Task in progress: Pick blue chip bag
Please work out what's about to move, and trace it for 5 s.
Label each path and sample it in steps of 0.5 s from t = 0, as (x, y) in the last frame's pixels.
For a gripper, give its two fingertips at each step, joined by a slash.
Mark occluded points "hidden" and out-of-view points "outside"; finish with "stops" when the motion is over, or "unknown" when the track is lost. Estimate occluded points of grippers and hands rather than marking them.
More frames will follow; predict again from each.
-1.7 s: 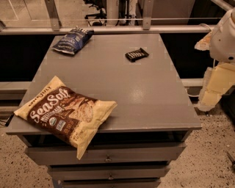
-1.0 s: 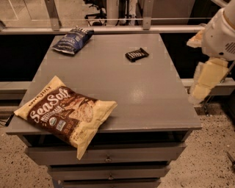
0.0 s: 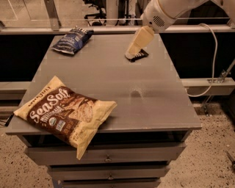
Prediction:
blue chip bag: (73, 41) (73, 41) (73, 41) (73, 41) (73, 41) (73, 41) (73, 41) (70, 41) (68, 41) stops
robot gripper: (128, 57)/(141, 18) (123, 53)/(137, 18) (105, 48)/(120, 20) (84, 45)/(101, 22) (72, 47)/(87, 24) (63, 49)/(78, 27) (57, 50)/(72, 29) (57, 51)/(69, 33) (62, 51)/(69, 38) (62, 49)/(69, 39) (62, 49)/(68, 39)

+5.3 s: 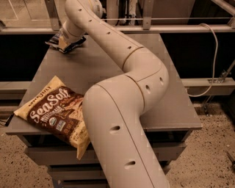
blue chip bag: (67, 40) (67, 40) (67, 40) (67, 40) (68, 40) (68, 40) (68, 40) (67, 40) (67, 40) (67, 37) (68, 31)
robot gripper: (62, 49)/(68, 39) (62, 49)/(68, 39) (62, 49)/(68, 39) (61, 49)/(68, 37) (58, 50)/(66, 32) (51, 50)/(64, 26) (51, 51)/(64, 28) (55, 52)/(66, 33) (62, 48)/(67, 38) (63, 40)/(67, 33) (66, 32)/(69, 26)

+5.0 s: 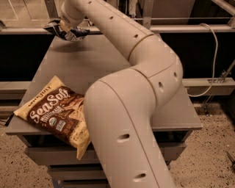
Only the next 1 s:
blue chip bag: (68, 31) (73, 20) (80, 13)
robot gripper: (66, 32)/(69, 26) (73, 22)/(75, 16) (81, 14)/(83, 8)

